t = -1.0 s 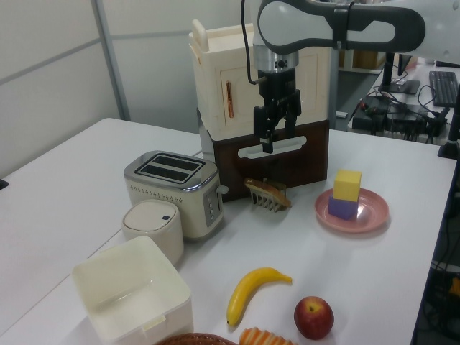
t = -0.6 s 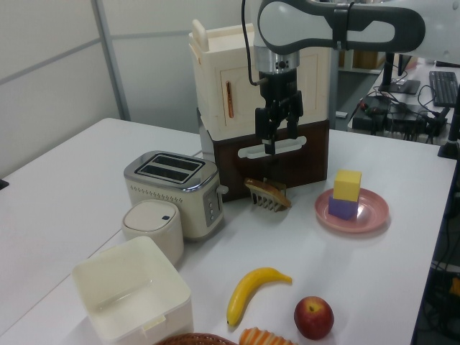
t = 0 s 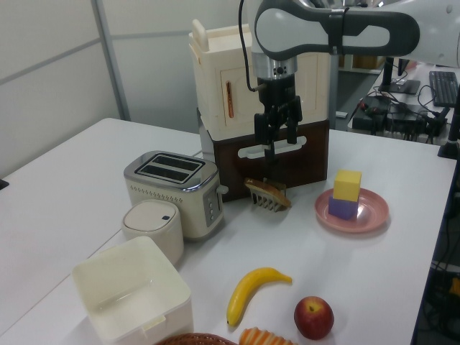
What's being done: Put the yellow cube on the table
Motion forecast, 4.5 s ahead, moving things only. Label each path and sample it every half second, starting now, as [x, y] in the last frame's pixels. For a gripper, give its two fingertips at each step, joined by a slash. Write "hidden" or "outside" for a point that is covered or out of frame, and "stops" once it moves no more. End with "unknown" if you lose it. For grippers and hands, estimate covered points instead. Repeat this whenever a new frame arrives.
yellow cube: [347, 185] [347, 185] [347, 185] [347, 185] [347, 185] [346, 184] [331, 187] [281, 231] [275, 237] [275, 237]
gripper: [292, 143]/[272, 158] [292, 157]/[275, 172] [296, 169]/[281, 186] [336, 153]/[326, 171] [351, 169]/[346, 186] [347, 178]/[343, 195] [335, 173]/[332, 184] [282, 225]/[274, 239] [273, 212]/[260, 235] [273, 165]/[255, 185]

